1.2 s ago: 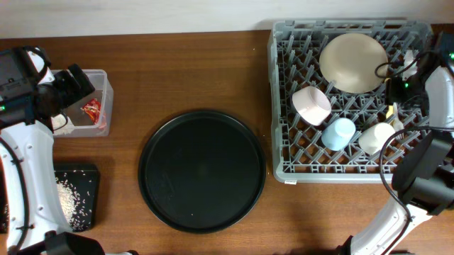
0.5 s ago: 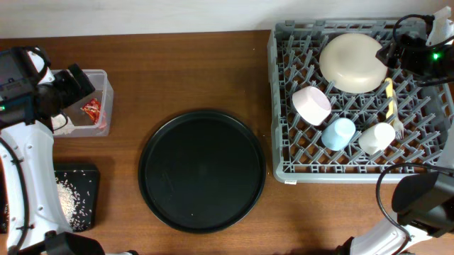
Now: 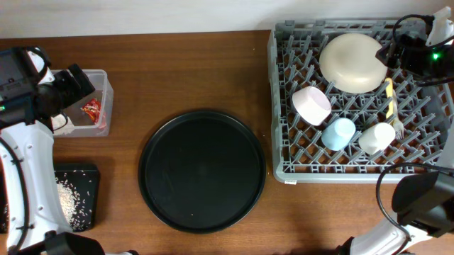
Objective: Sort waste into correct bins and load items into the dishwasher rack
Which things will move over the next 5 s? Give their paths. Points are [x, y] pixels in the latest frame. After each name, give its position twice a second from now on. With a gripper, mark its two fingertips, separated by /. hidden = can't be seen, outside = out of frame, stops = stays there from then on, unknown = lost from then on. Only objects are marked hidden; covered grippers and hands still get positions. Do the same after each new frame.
robot's left gripper: [53, 97]/[87, 78] [53, 97]/[87, 78] [53, 97]/[87, 78] [53, 97]/[87, 78] [53, 97]/[87, 78] [53, 97]/[87, 78] [53, 97]/[87, 78] [53, 97]/[87, 78] [34, 142]/[96, 140] [100, 170]/[143, 169] [121, 155]/[160, 159]
robot's right gripper: [377, 54]/[407, 68] [361, 164]/[419, 124] outside/[433, 249] [325, 155]/[372, 140] [325, 148]/[364, 146] [320, 155]/[358, 153] stops

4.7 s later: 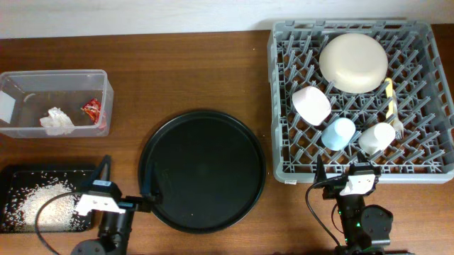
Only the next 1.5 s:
robot's left gripper: [109, 157]/[151, 161] [128, 159]/[164, 162] [130, 161]/[167, 165] [130, 161]/[167, 165]

